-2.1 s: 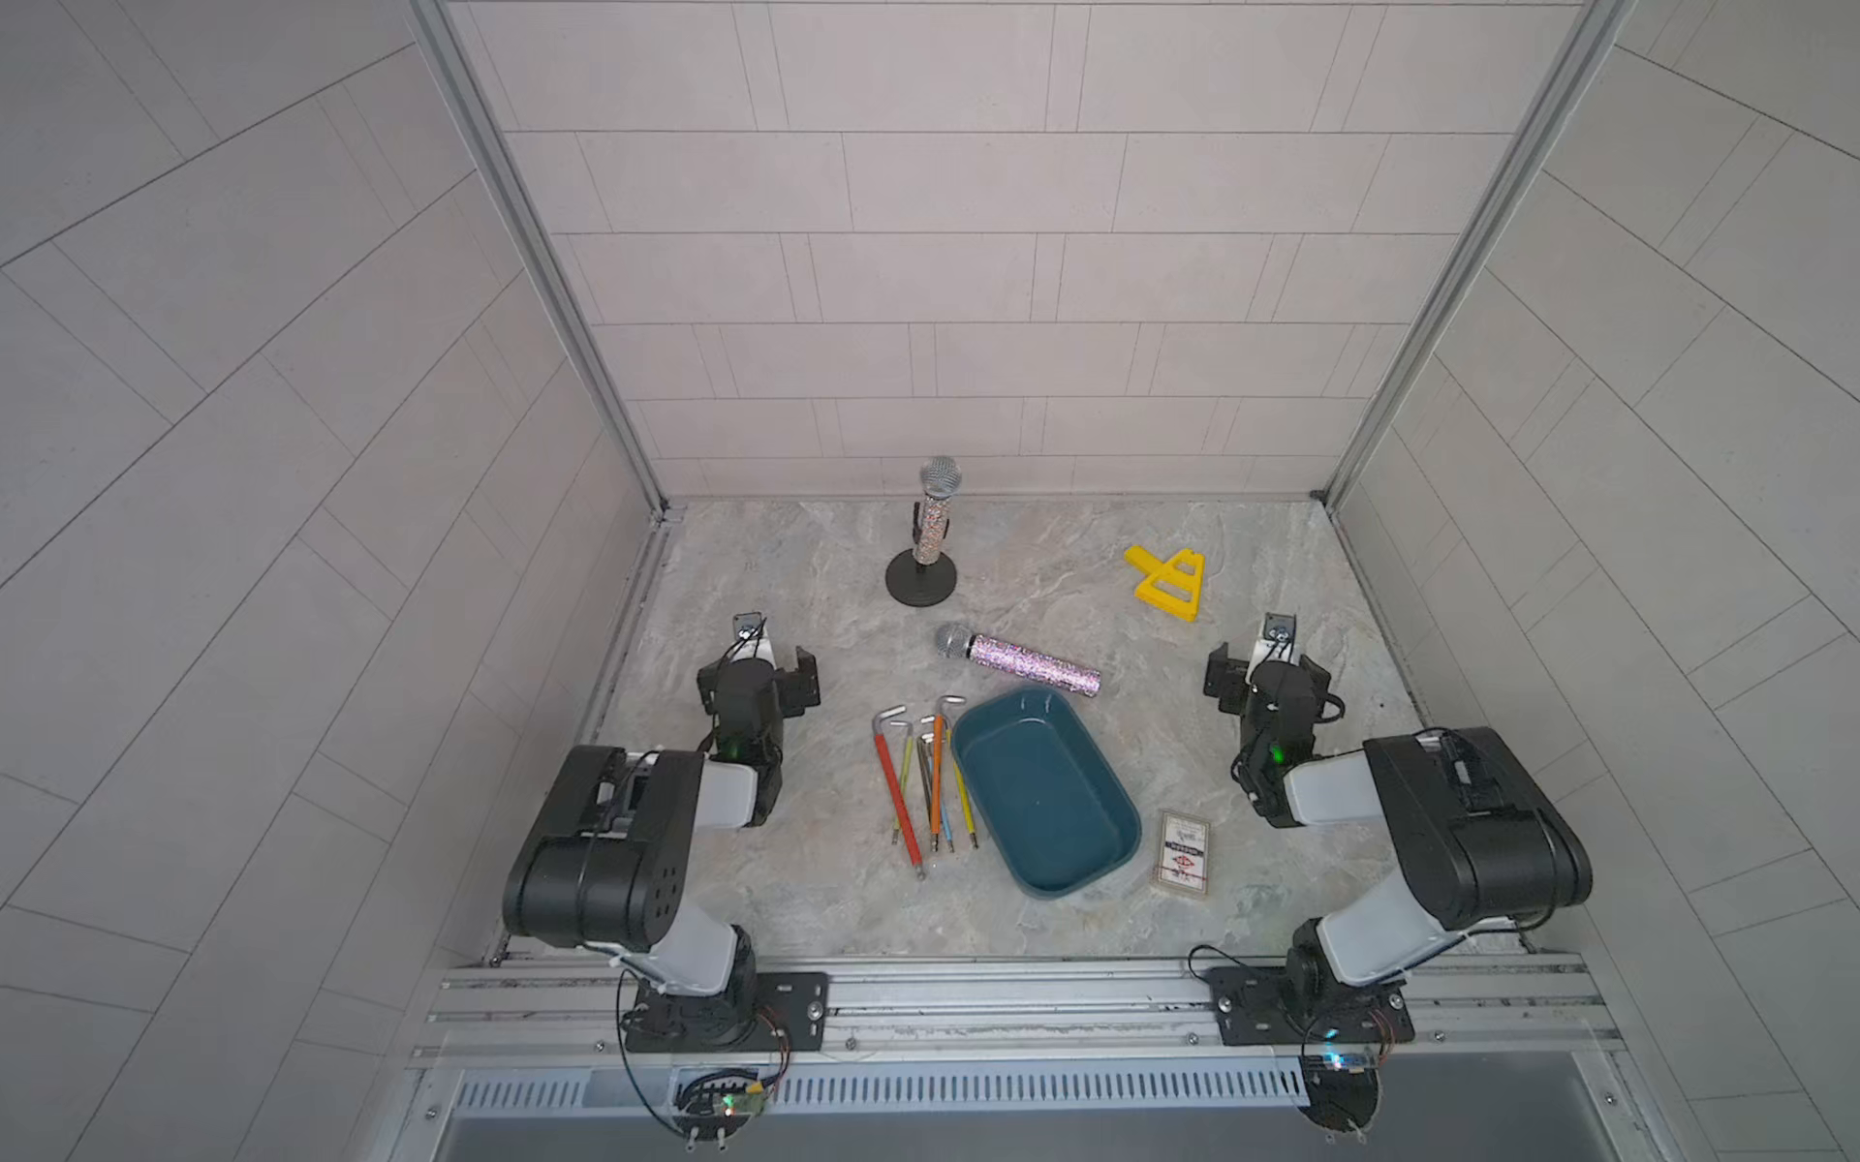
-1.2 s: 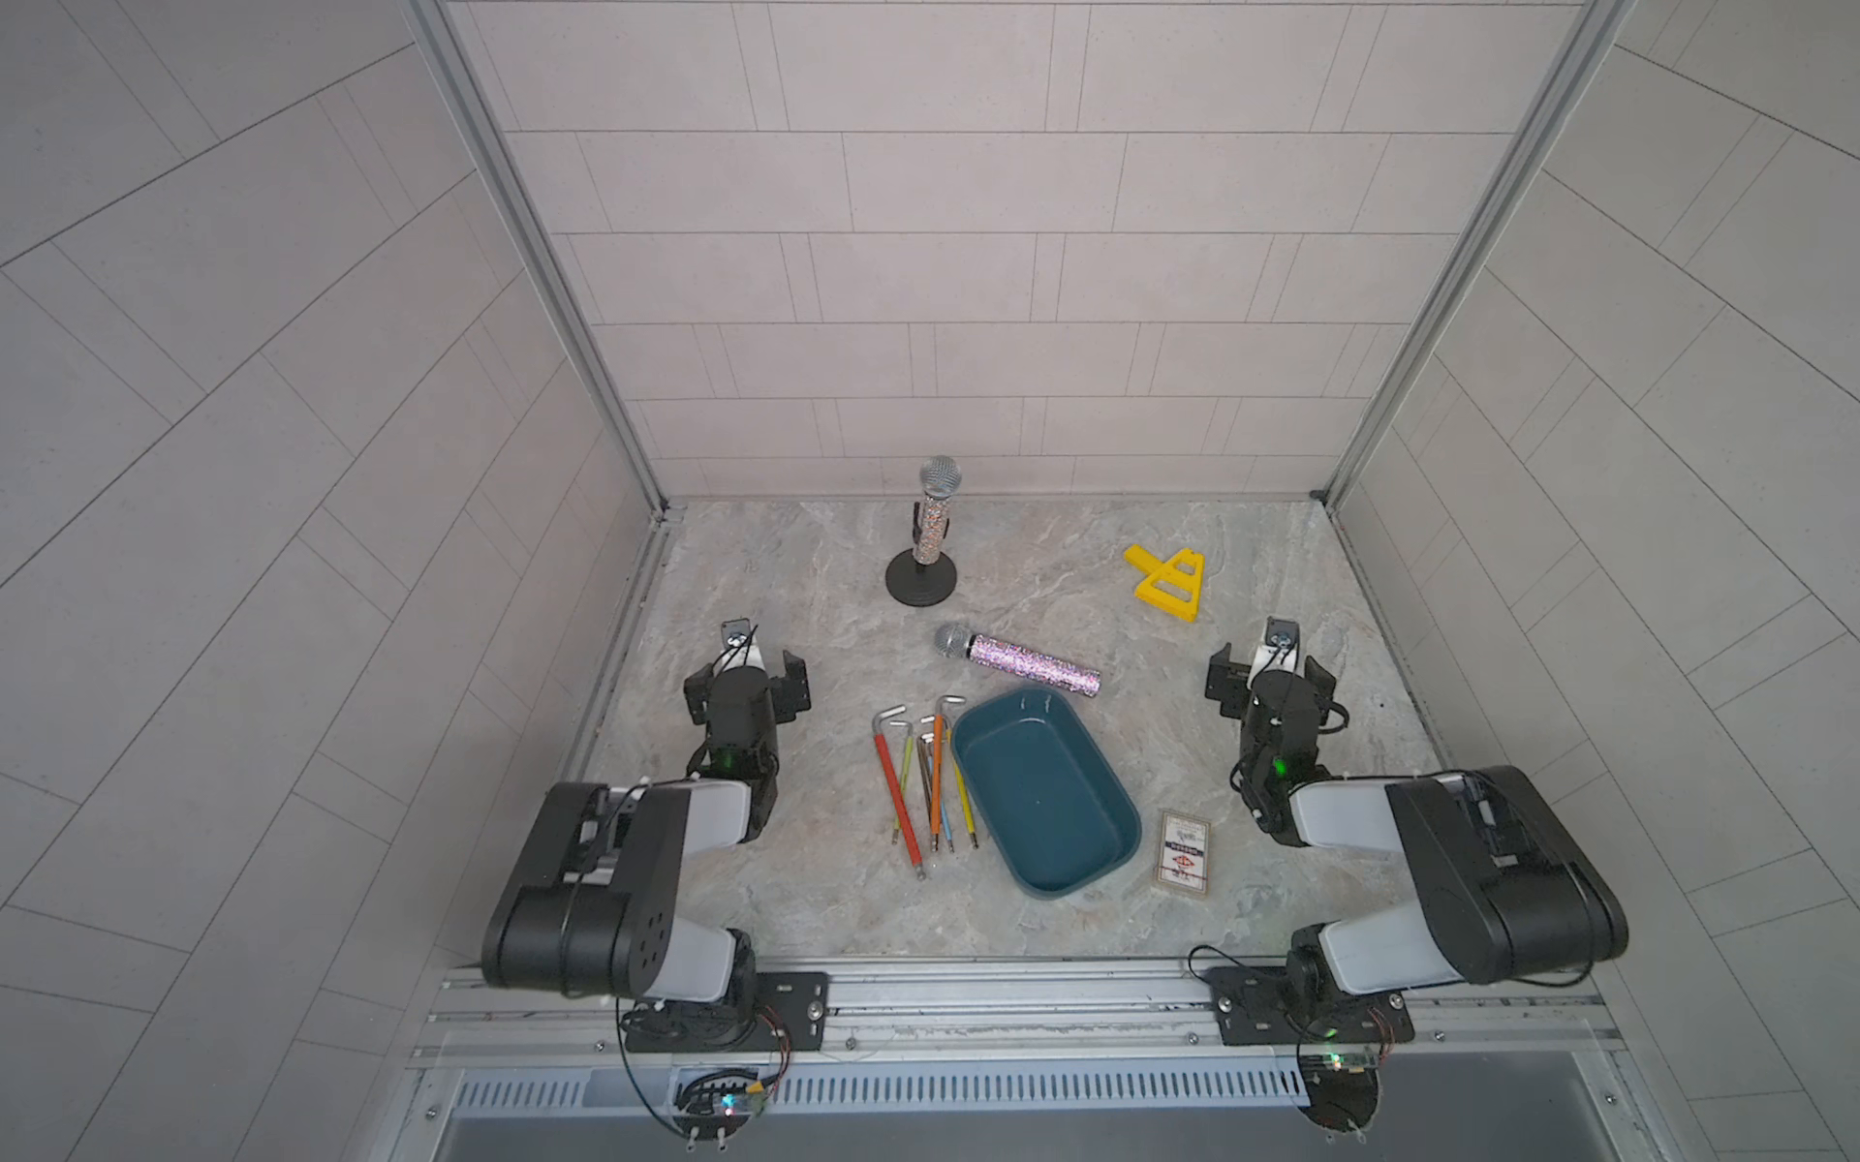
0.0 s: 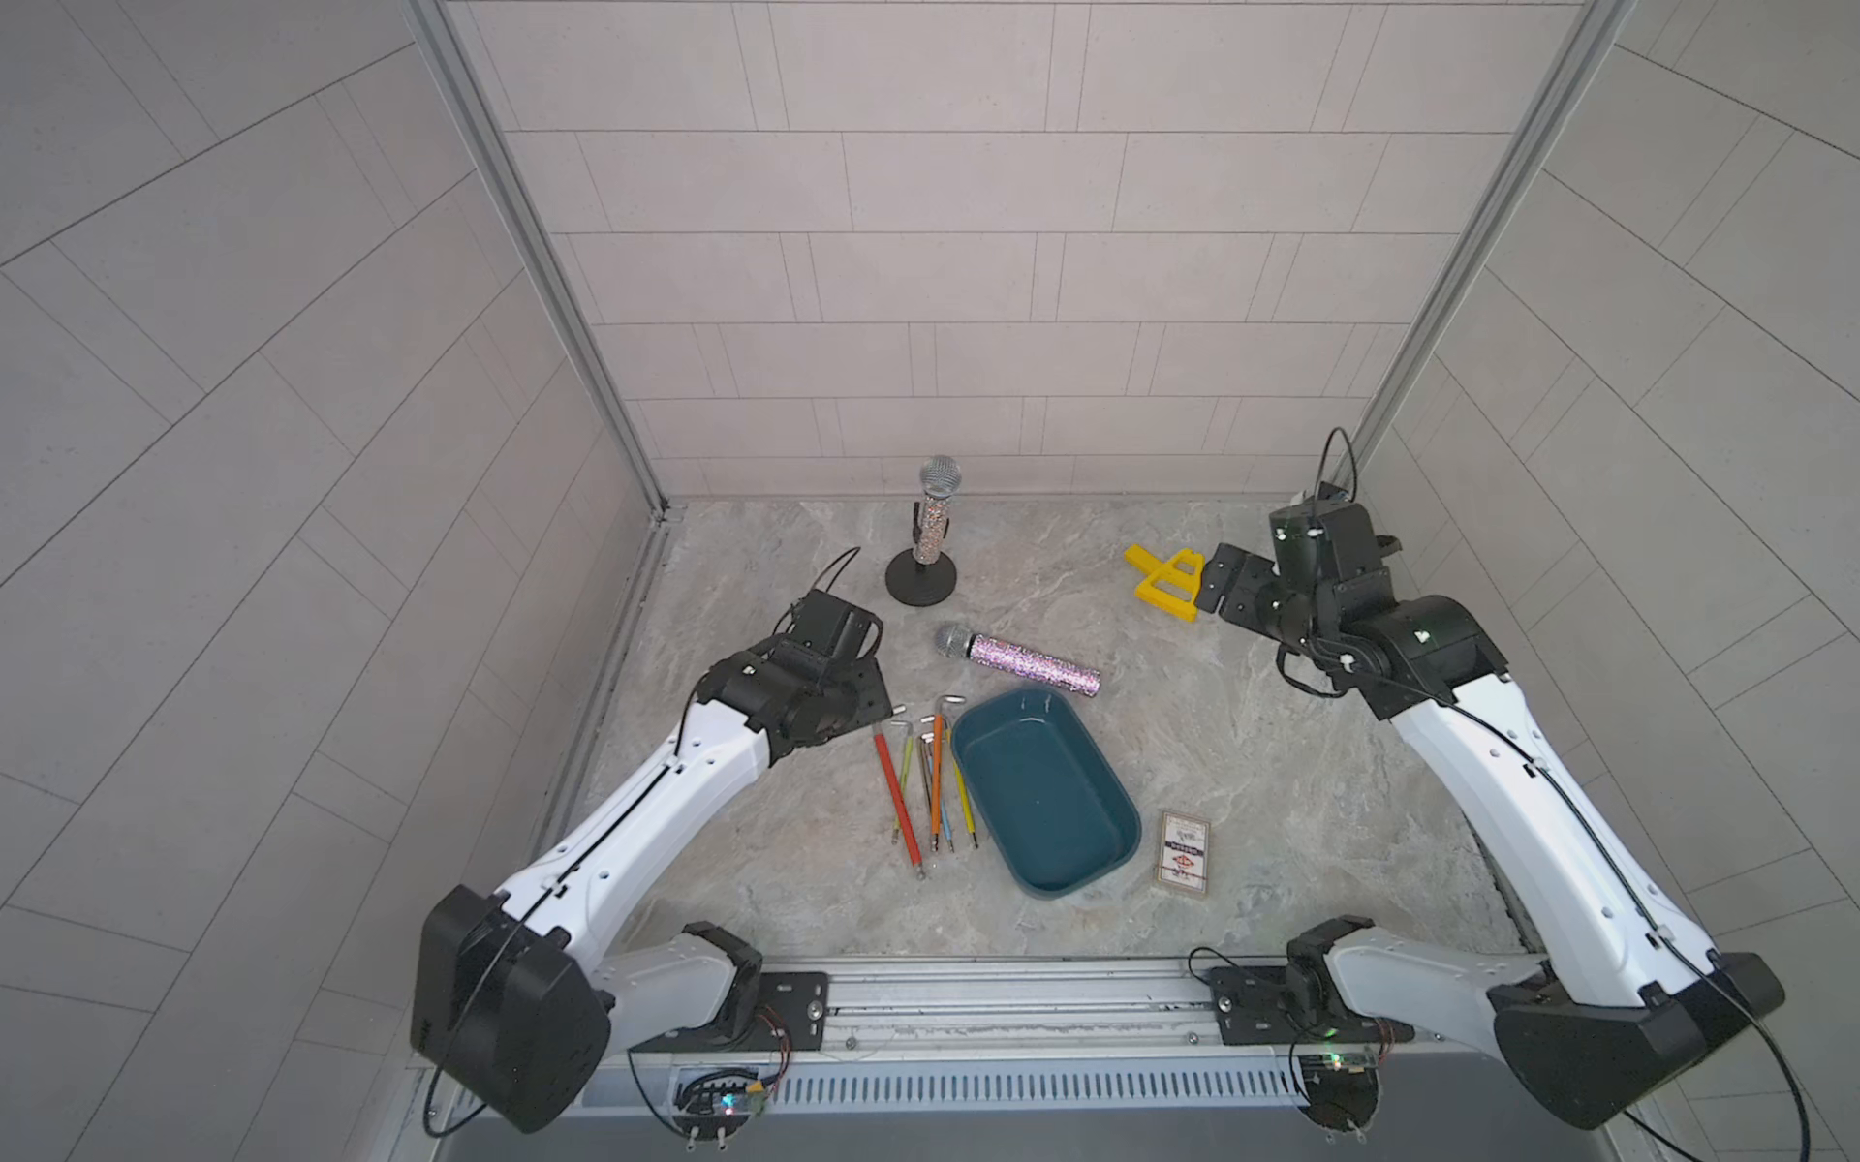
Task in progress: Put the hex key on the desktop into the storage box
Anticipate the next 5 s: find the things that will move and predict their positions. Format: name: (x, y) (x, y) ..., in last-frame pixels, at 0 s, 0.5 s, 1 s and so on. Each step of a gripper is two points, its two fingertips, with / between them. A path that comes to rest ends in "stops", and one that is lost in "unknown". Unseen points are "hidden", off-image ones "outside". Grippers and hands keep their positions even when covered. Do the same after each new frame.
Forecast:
red hex key: (898, 790) (898, 790) (898, 790) (890, 790) (906, 775) (1004, 769) (1036, 797) stops
left gripper: (860, 718)/(889, 709) (863, 770)/(897, 759) (873, 790)/(906, 779) (882, 790)/(896, 784) (897, 770)/(912, 765) (995, 754)/(1013, 754) (1027, 780)/(1044, 780) stops
right gripper: (1218, 546)/(1197, 601) (1200, 600)/(1187, 659) (1200, 611)/(1189, 672) stops

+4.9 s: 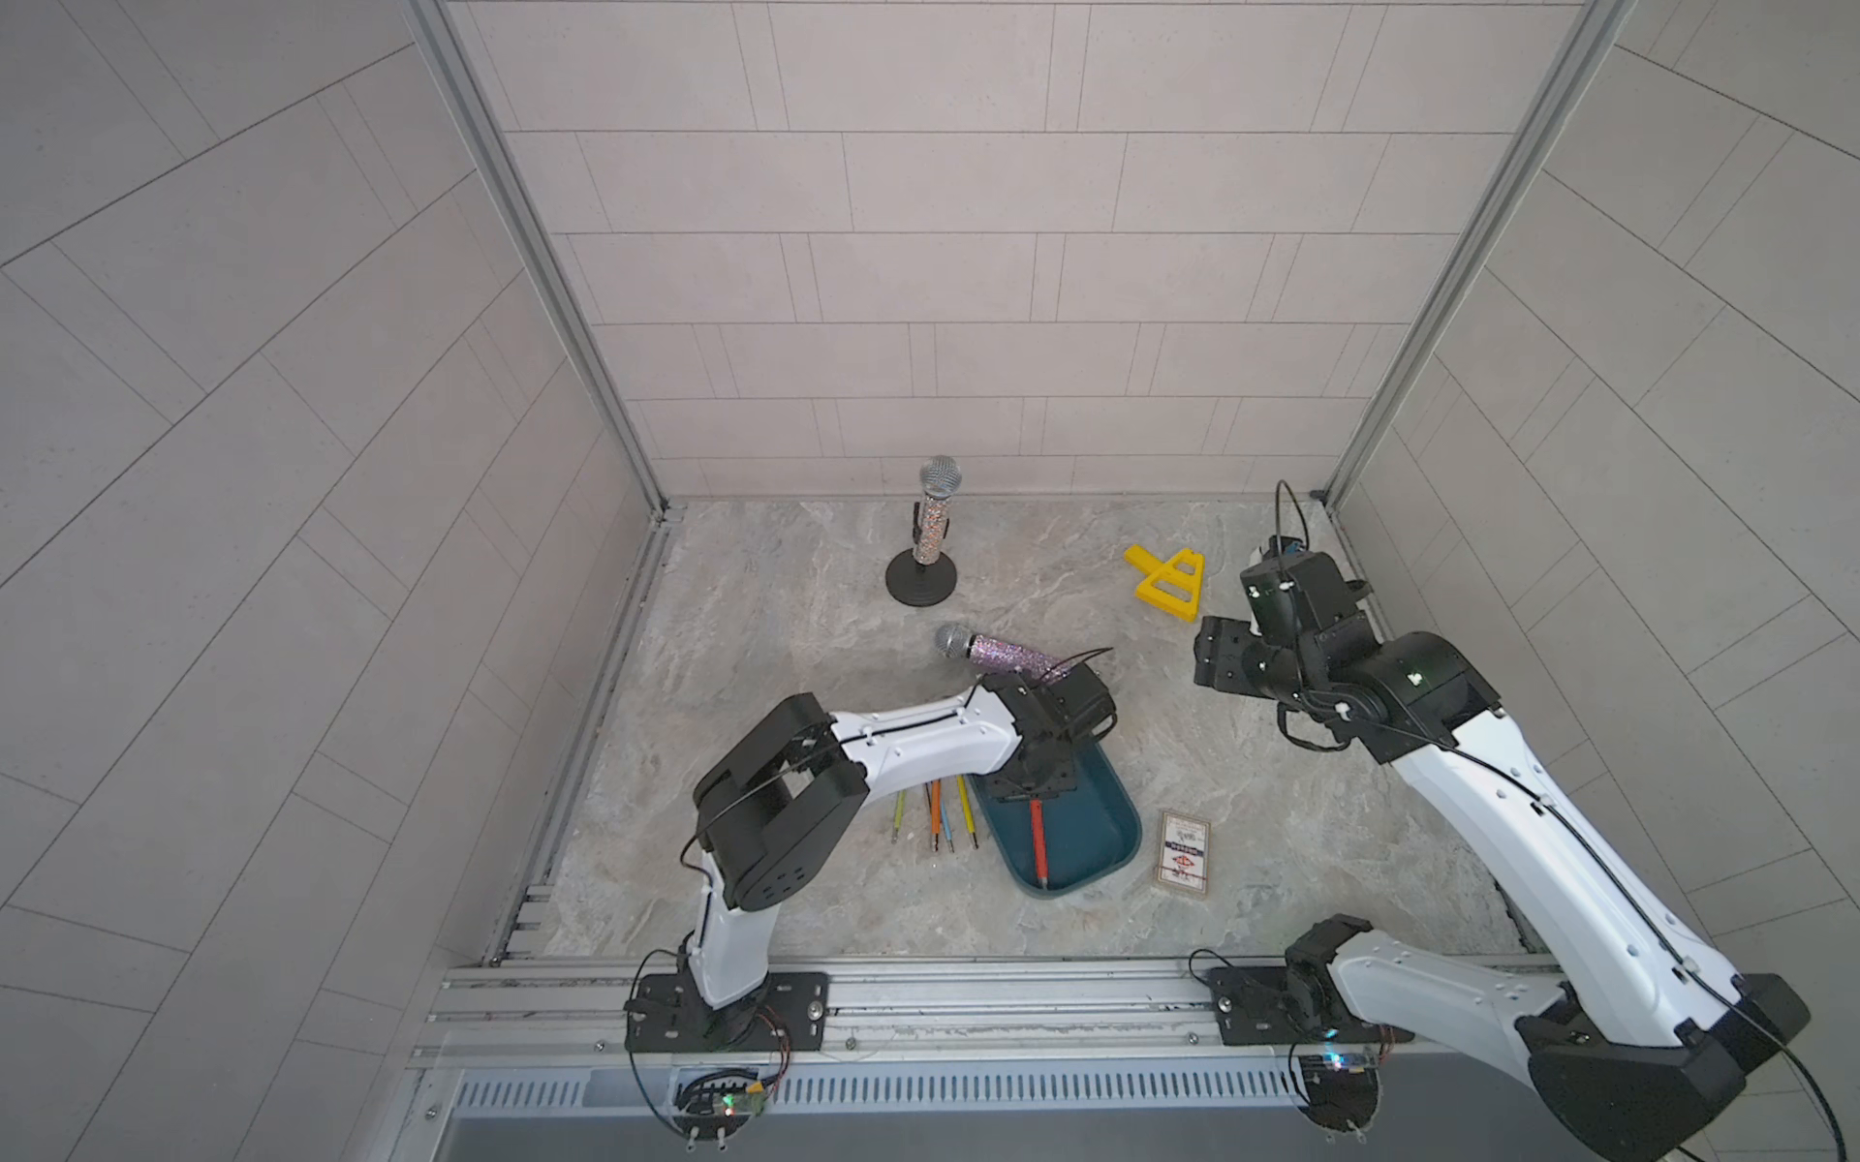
orange hex key: (939, 773) (939, 773) (939, 773) (939, 773) (939, 773) (936, 771) (934, 740) (962, 735) (1005, 760) (1037, 783) (1034, 796)
left gripper: (1026, 796)/(1046, 796) (999, 781)/(1037, 777) (922, 779)/(957, 771) (915, 788)/(947, 781) (921, 792)/(950, 789) (927, 794)/(942, 791) (927, 763)/(942, 761) (956, 758)/(971, 756) (1000, 777)/(1014, 776) (1031, 795)/(1045, 795) (1027, 808)/(1044, 808)

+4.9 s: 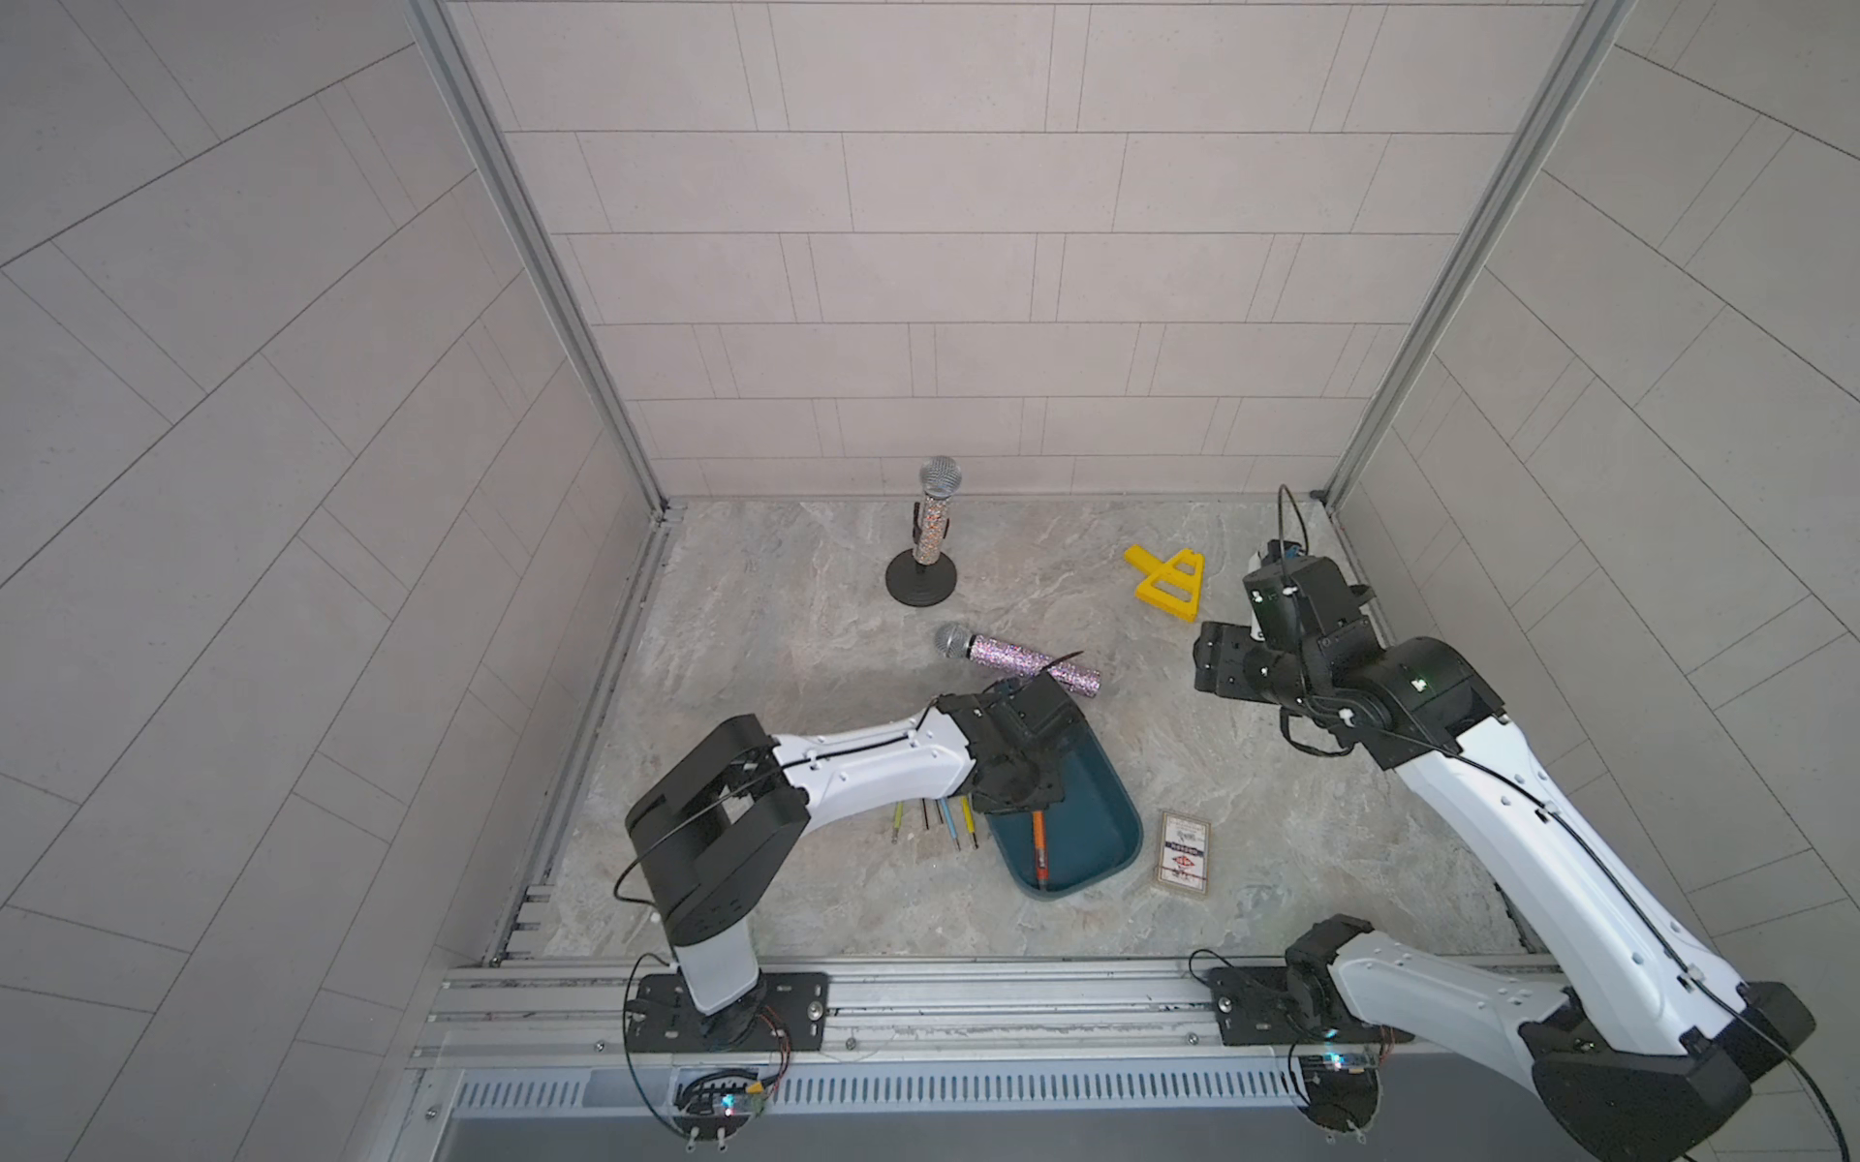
lime green hex key: (904, 779) (904, 779) (904, 779) (904, 779) (904, 779) (904, 779) (904, 779) (902, 779) (899, 779) (893, 768) (960, 742)
left gripper: (1029, 808)/(1043, 808) (1023, 810)/(1046, 808) (1006, 784)/(1036, 781) (925, 773)/(957, 766) (872, 793)/(904, 784) (876, 810)/(908, 803) (886, 808)/(915, 805) (886, 806)/(911, 805) (889, 800)/(905, 800) (884, 789)/(899, 789) (954, 757)/(969, 757)
right gripper: (1206, 625)/(1194, 688) (1206, 625)/(1194, 688) (1202, 627)/(1194, 691) (1199, 652)/(1215, 712) (1224, 703)/(1274, 779) (1241, 736)/(1310, 825) stops

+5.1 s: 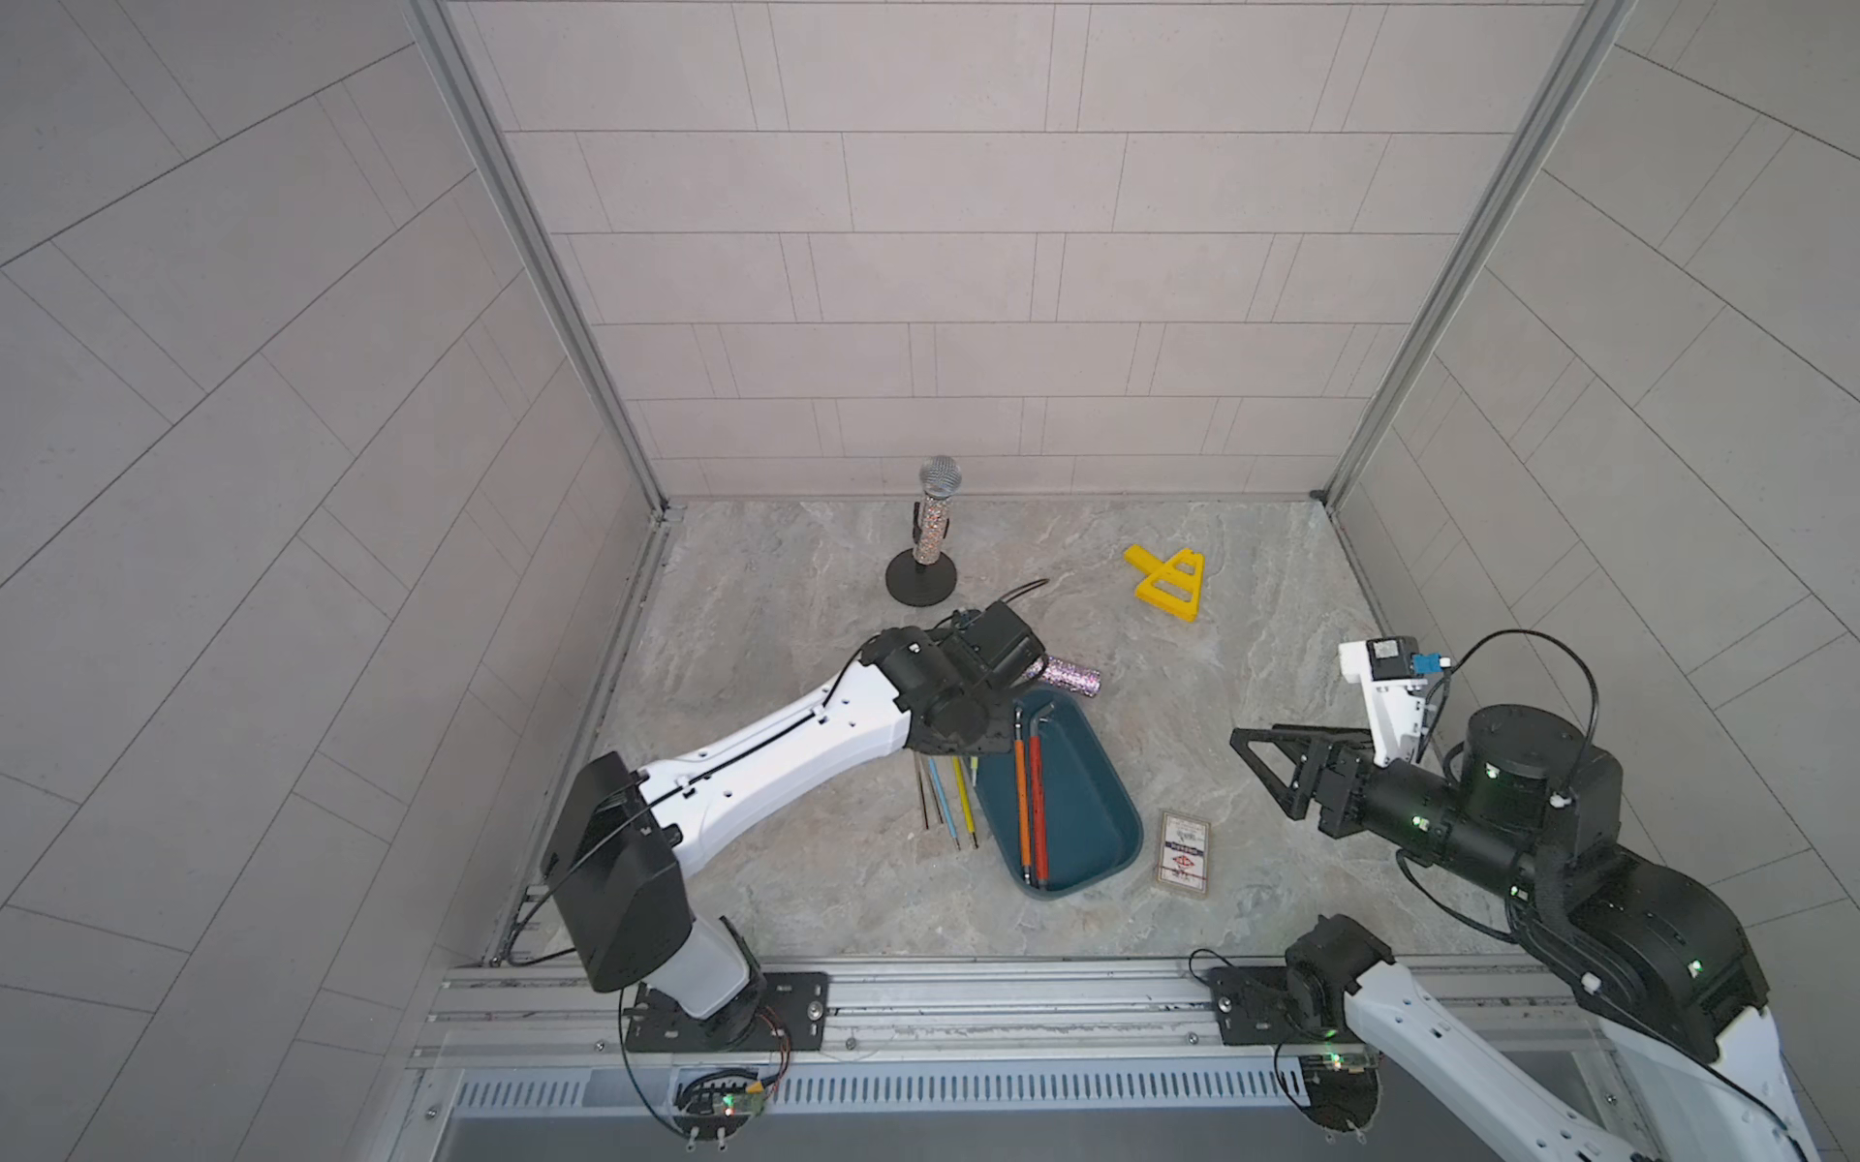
lime green hex key: (971, 738) (1033, 776) (1046, 798) stops
left gripper: (965, 752)/(979, 752) (1028, 791)/(1042, 791) (1040, 812)/(1054, 812) (1043, 816)/(1058, 816) (1040, 796)/(1070, 793) (976, 776)/(1005, 772) (906, 777)/(935, 771) (904, 806)/(933, 800) stops

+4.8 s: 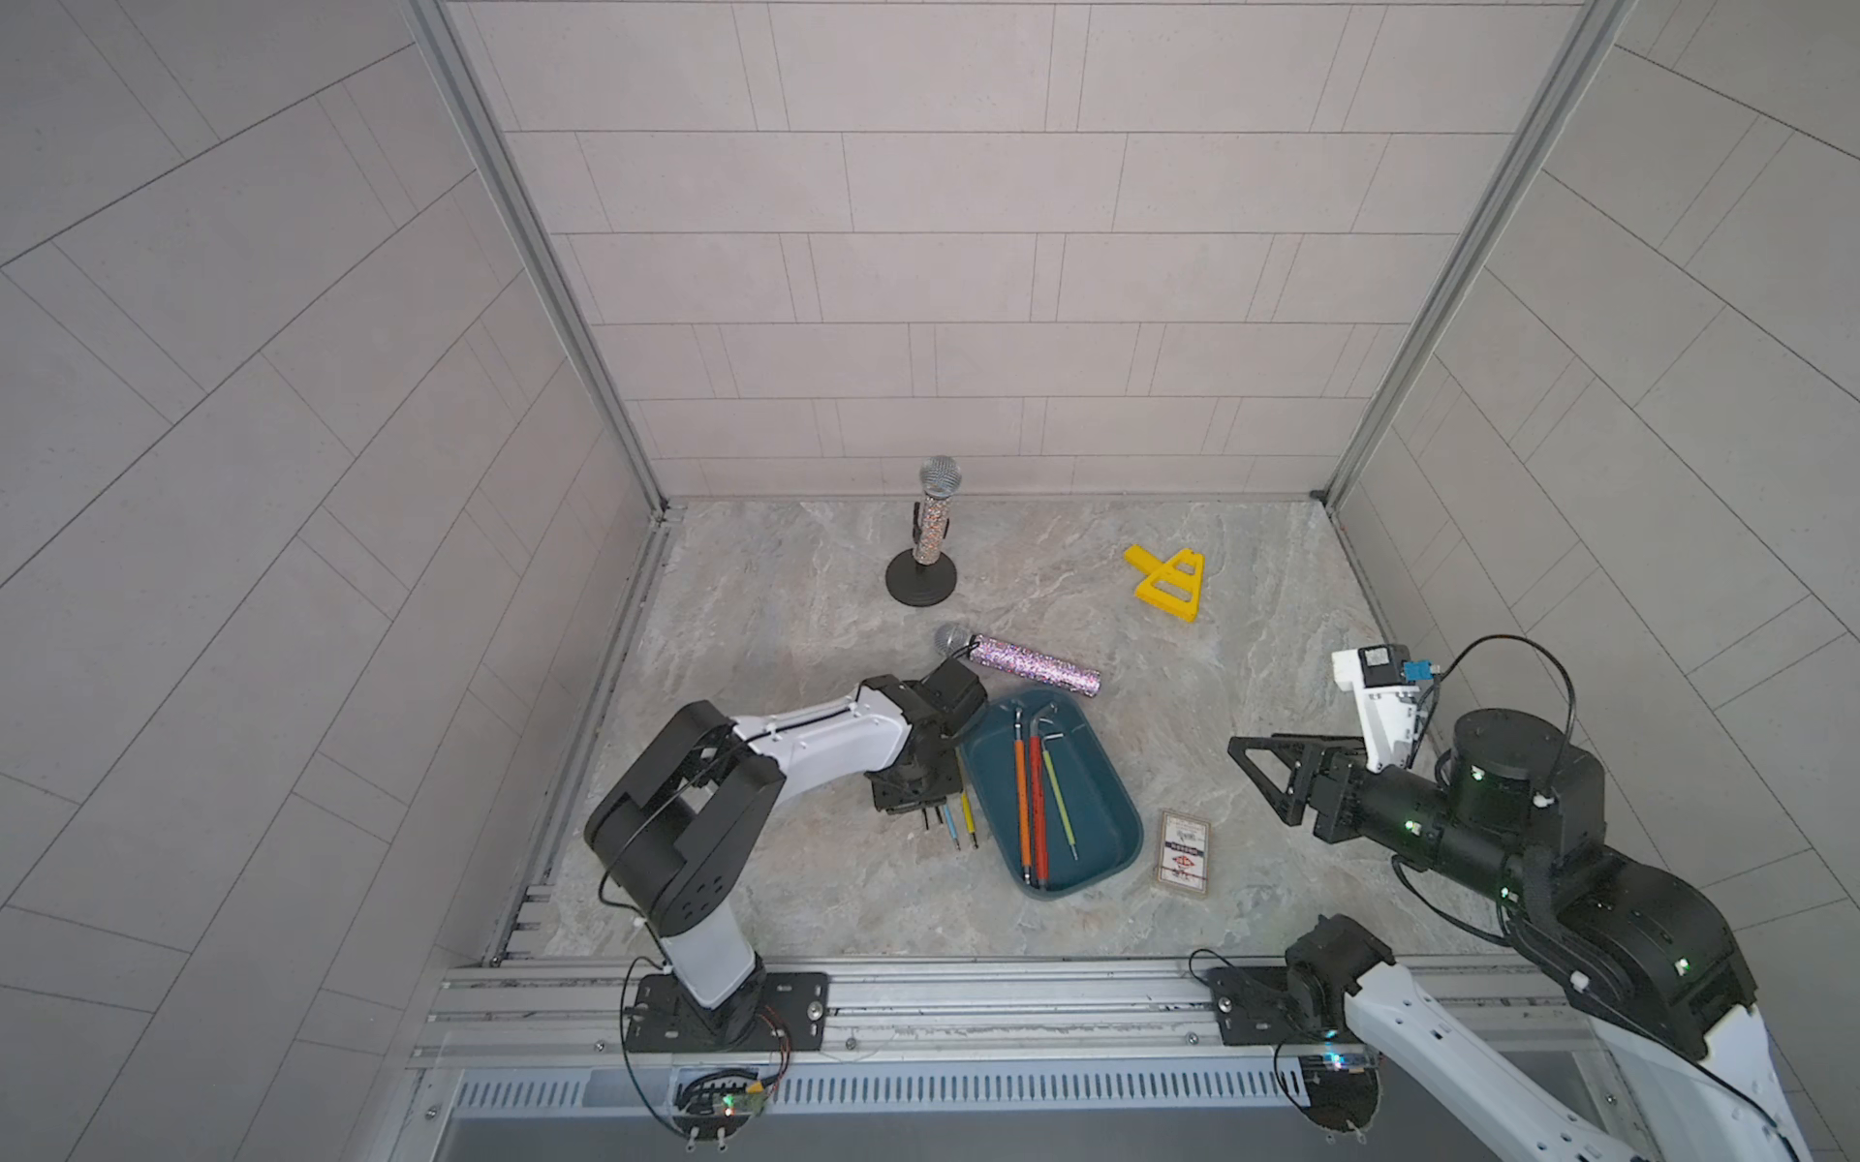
thin silver hex key: (913, 805) (913, 799) (907, 761) (990, 769) (1049, 790) (1063, 804) stops
left gripper: (907, 810)/(921, 808) (907, 808)/(921, 805) (901, 767)/(915, 764) (984, 777)/(999, 774) (1043, 801)/(1058, 798) (1057, 816)/(1072, 813) (1060, 820)/(1078, 816) (1047, 802)/(1073, 796) (976, 784)/(1002, 778) (911, 800)/(937, 794) (917, 806)/(943, 801)

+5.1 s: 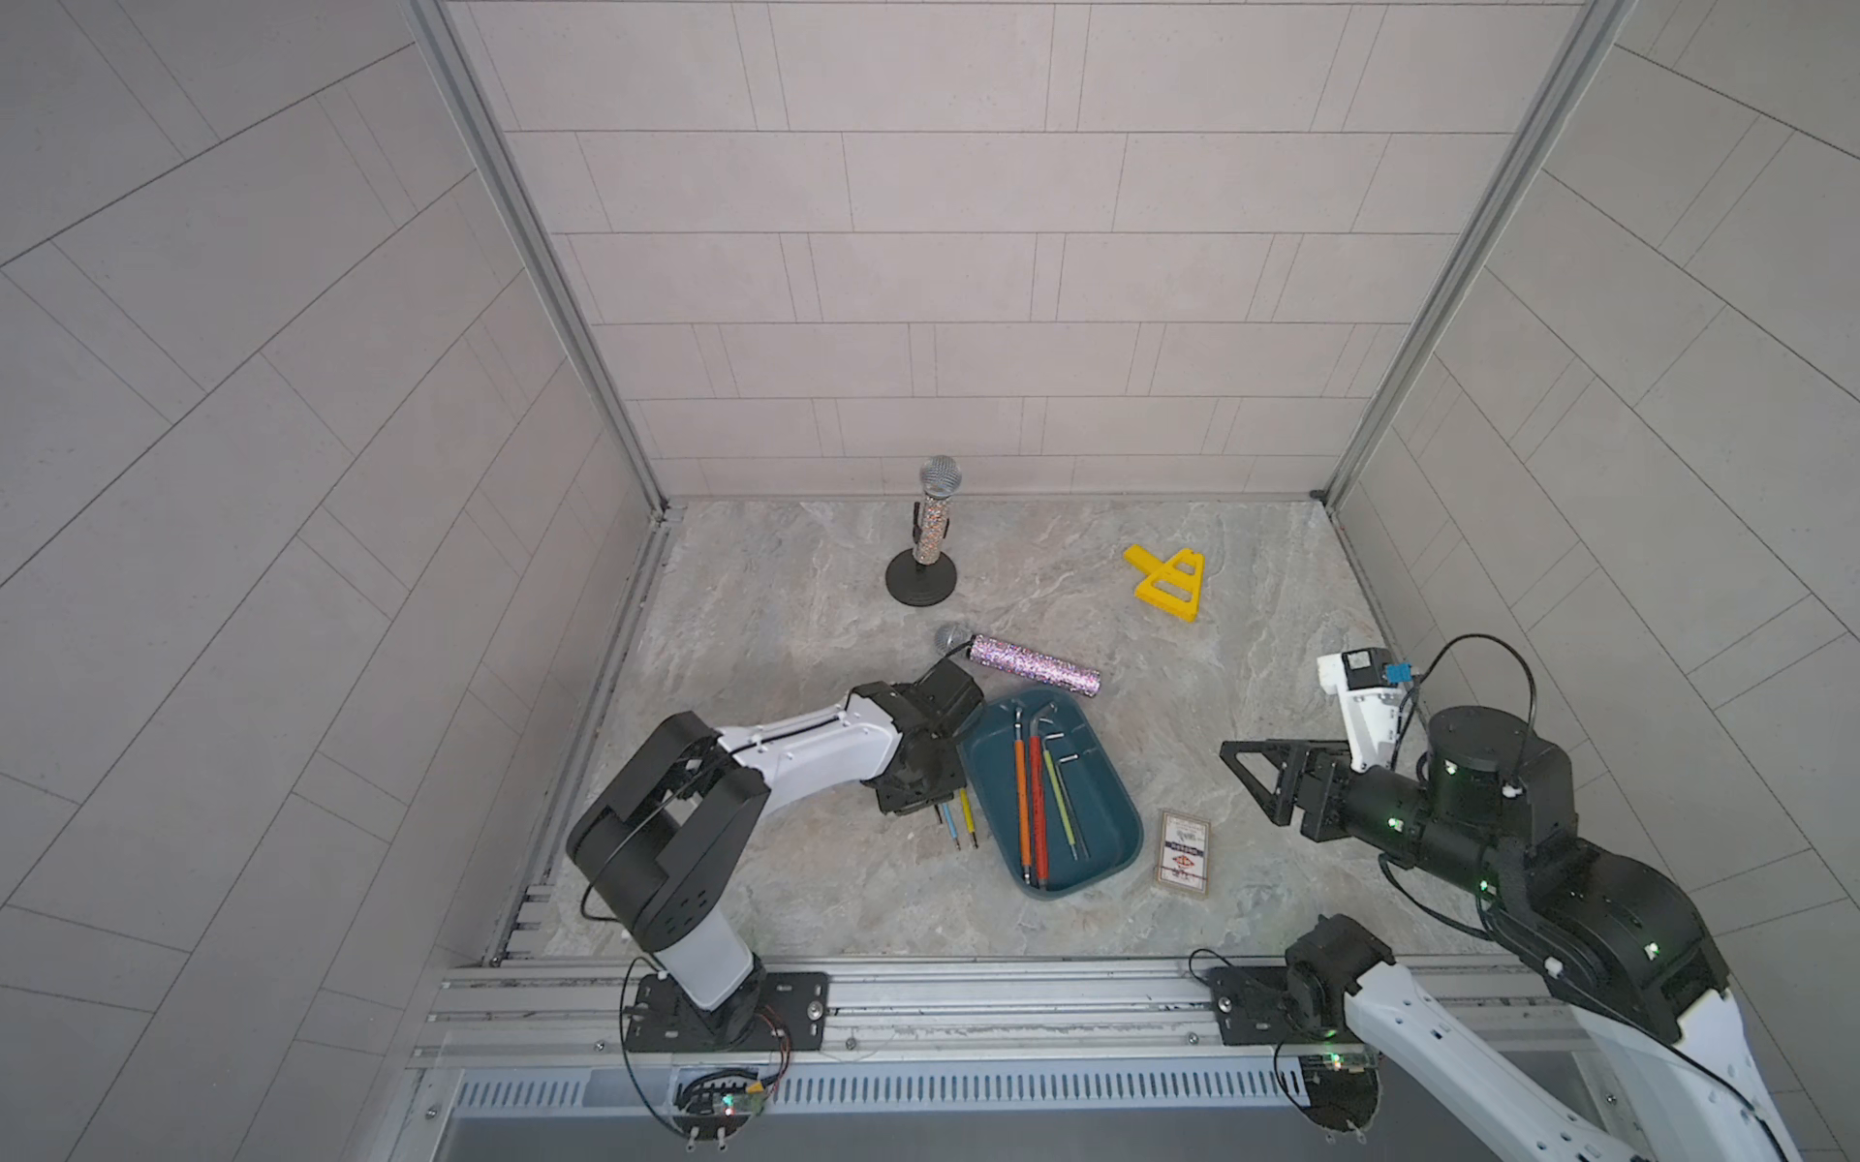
black hex key: (930, 779) (930, 779) (924, 779) (910, 764) (932, 745) (1009, 769) (1042, 787) stops
left gripper: (918, 808)/(945, 802) (921, 808)/(942, 802) (921, 805)/(936, 802) (907, 793)/(921, 790) (929, 772)/(944, 769) (1006, 792)/(1020, 790) (1039, 808)/(1054, 805) (1043, 817)/(1063, 812) (1029, 794)/(1054, 788) (949, 776)/(975, 770) (921, 794)/(947, 786)

